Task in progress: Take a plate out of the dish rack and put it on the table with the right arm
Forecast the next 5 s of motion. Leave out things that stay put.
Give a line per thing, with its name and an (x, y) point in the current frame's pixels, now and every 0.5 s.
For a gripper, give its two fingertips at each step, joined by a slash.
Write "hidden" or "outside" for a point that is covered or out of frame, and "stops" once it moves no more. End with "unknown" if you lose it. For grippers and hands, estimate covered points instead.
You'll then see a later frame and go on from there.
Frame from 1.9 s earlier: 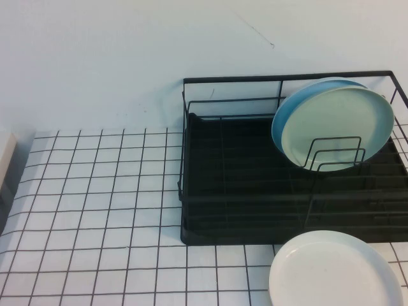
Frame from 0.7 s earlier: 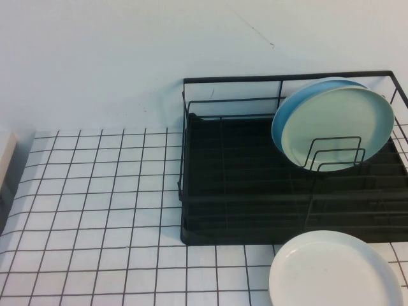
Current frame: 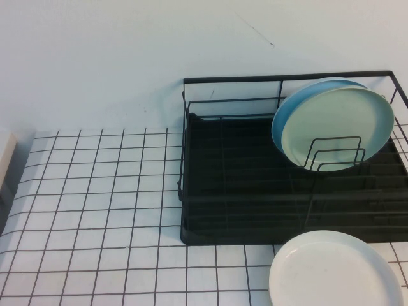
pale green plate: (337, 129) (337, 129) (337, 129) (337, 129) (337, 129) (337, 129) (337, 129) (337, 129) (345, 133) (354, 138) (360, 166)
robot gripper: outside outside outside outside outside outside (375, 125)/(395, 142) (371, 113)/(384, 138) outside outside outside

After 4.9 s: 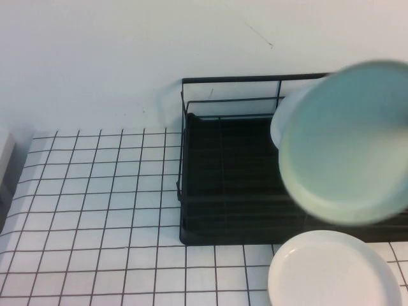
pale green plate: (362, 143) (349, 256) (341, 268) (337, 281) stops
robot gripper: outside (405, 249)/(407, 256) (390, 259)/(396, 268) (388, 249)/(397, 261) outside outside outside outside outside outside outside

